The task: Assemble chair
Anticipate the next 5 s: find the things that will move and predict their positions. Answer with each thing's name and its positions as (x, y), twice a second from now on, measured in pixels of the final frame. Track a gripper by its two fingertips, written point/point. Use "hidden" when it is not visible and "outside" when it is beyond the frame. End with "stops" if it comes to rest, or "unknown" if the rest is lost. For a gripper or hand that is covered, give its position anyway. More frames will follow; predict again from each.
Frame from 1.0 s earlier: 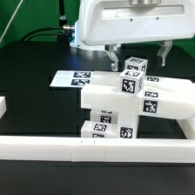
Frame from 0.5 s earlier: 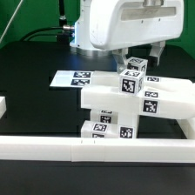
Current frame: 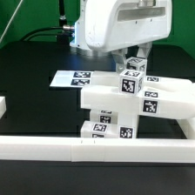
white cube nut with markers: (136, 68) (135, 68) (136, 68) (138, 69) (140, 69) (140, 69) (139, 69) (139, 69) (137, 69) (135, 69) (133, 69)
white chair assembly: (134, 102) (133, 103) (134, 103) (134, 103) (135, 103) (135, 103) (135, 103) (134, 103) (133, 103) (132, 103) (130, 103)
gripper: (123, 73)/(139, 67) (126, 71)/(136, 69) (125, 71)/(141, 70) (130, 70)/(147, 71) (122, 71)/(156, 70) (124, 74)/(155, 69) (131, 76)/(148, 68) (133, 76)/(140, 68) (133, 74)/(137, 70) (129, 74)/(138, 72) (127, 74)/(140, 72)

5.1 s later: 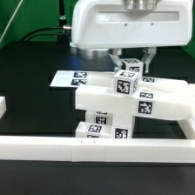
white cube nut with markers: (132, 69) (136, 69) (136, 69) (136, 69) (136, 69) (135, 69) (134, 69) (133, 69) (127, 70) stops
white chair assembly: (129, 103) (129, 102) (128, 102) (128, 102) (128, 102) (125, 102) (123, 102) (120, 102) (110, 102) (97, 98) (97, 98)
gripper: (124, 74)/(138, 73) (126, 72)/(145, 74) (110, 72)/(147, 72) (115, 73)/(149, 70) (119, 75)/(145, 70) (125, 75)/(138, 69) (127, 74)/(135, 71) (123, 74)/(136, 72) (117, 74)/(133, 73) (119, 74)/(134, 74) (112, 73)/(148, 75)

